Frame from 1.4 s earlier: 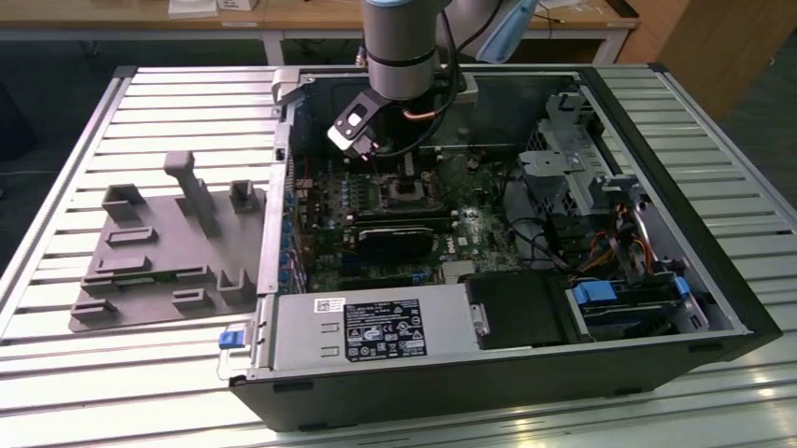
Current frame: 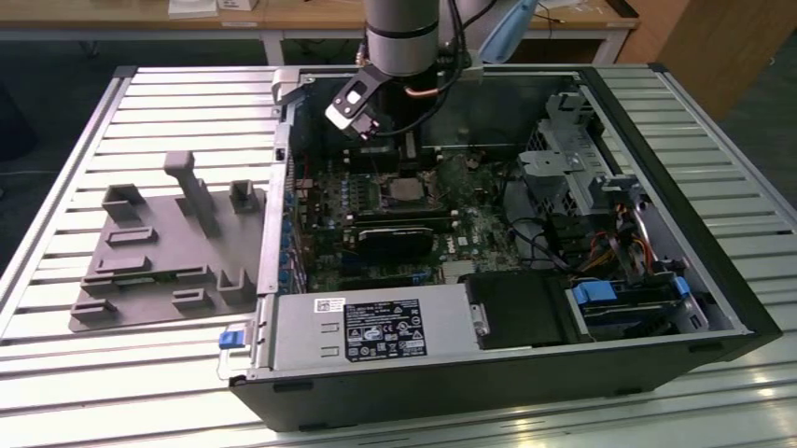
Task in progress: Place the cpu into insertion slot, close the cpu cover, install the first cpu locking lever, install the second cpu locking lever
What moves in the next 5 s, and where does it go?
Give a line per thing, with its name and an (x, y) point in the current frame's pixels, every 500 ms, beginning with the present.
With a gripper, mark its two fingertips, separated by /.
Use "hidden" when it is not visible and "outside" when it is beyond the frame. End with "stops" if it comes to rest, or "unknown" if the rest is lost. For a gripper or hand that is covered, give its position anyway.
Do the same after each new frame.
gripper: (407, 180)/(407, 180) (408, 174)/(408, 174) (409, 167)/(409, 167) (410, 163)/(409, 163) (410, 163)/(410, 163) (410, 163)/(410, 163) (412, 163)/(412, 163) (417, 163)/(417, 163) (426, 163)/(426, 162) (437, 162)/(437, 162) (447, 162)/(447, 161)

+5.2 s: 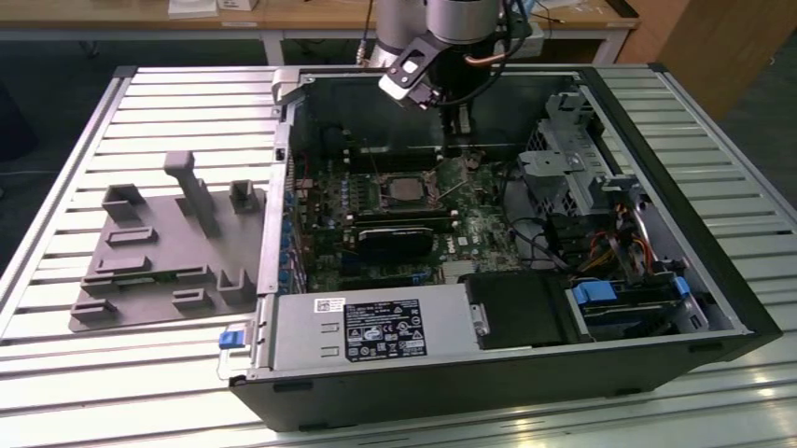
gripper: (450, 162)/(450, 161) (460, 161)/(460, 161) (470, 161)/(470, 161) (475, 161)/(475, 161) (477, 162)/(477, 162) (476, 165)/(476, 165) (476, 169)/(476, 169) (475, 172)/(475, 172) stops

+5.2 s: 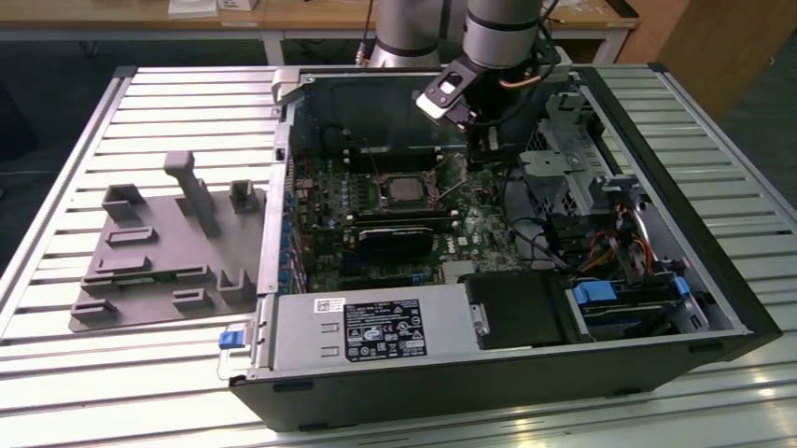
metal CPU socket cover: (448, 178) (447, 176) (445, 175) (443, 174) (441, 173) (440, 172) (436, 171) (427, 174) (410, 184) stops
gripper: (470, 175)/(470, 174) (465, 175)/(465, 175) (460, 175)/(460, 175) (455, 176)/(455, 175) (455, 176)/(455, 175) (452, 176)/(452, 175) (448, 176)/(448, 176) (441, 176)/(441, 176) (436, 177)/(436, 176) stops

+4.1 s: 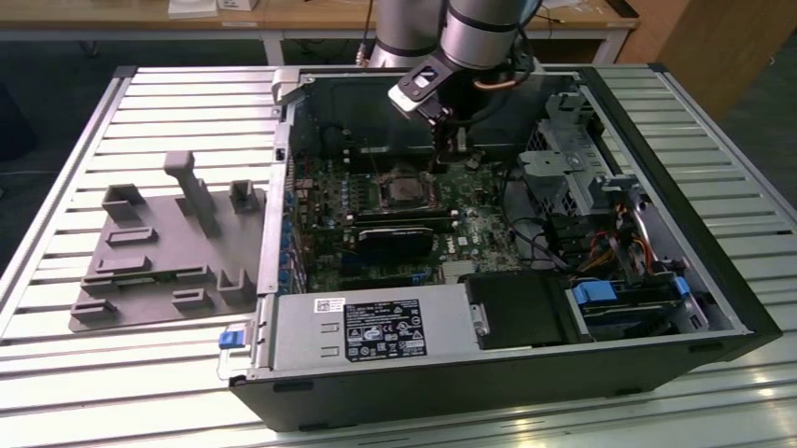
gripper: (436, 177)/(435, 176) (432, 177)/(432, 176) (431, 177)/(431, 177) (430, 178)/(430, 178) (428, 180)/(428, 179) (425, 180)/(425, 180) (418, 181)/(418, 181) (411, 182)/(411, 182) stops

